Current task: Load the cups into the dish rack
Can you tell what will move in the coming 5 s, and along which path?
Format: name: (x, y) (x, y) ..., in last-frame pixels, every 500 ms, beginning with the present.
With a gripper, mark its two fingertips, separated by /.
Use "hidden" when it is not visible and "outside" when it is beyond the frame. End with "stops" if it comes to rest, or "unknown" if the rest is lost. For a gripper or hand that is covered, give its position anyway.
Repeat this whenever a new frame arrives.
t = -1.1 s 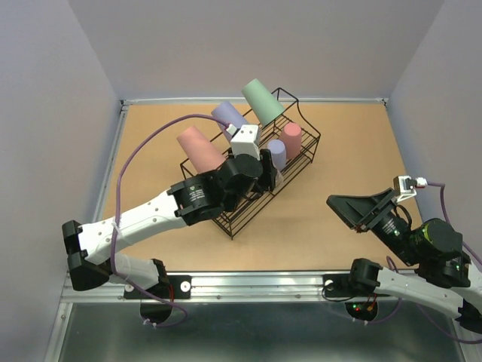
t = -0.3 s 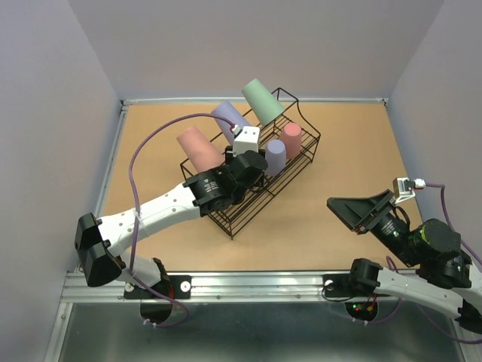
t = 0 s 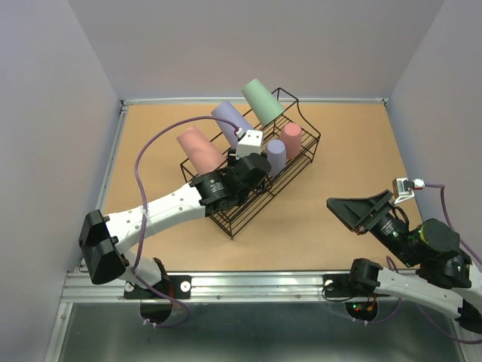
robot's left gripper: (243, 170)/(259, 172) (244, 173)/(261, 175) (240, 173)/(266, 177) (242, 157)/(271, 160) (207, 115)/(242, 114) (133, 171)/(161, 162) (131, 196)/(157, 187) (134, 208)/(158, 199) (129, 207)/(153, 197) (141, 180)/(170, 170) (125, 169)/(151, 157)
robot's right gripper: (327, 197)/(327, 201) (326, 199)/(326, 203) (326, 199)/(327, 204) (326, 199)/(327, 204) (312, 202)/(315, 207) (276, 211)/(289, 214) (268, 213)/(283, 216) (273, 208)/(288, 212) (284, 207)/(297, 212) (289, 211)/(304, 210) (290, 218)/(309, 212)

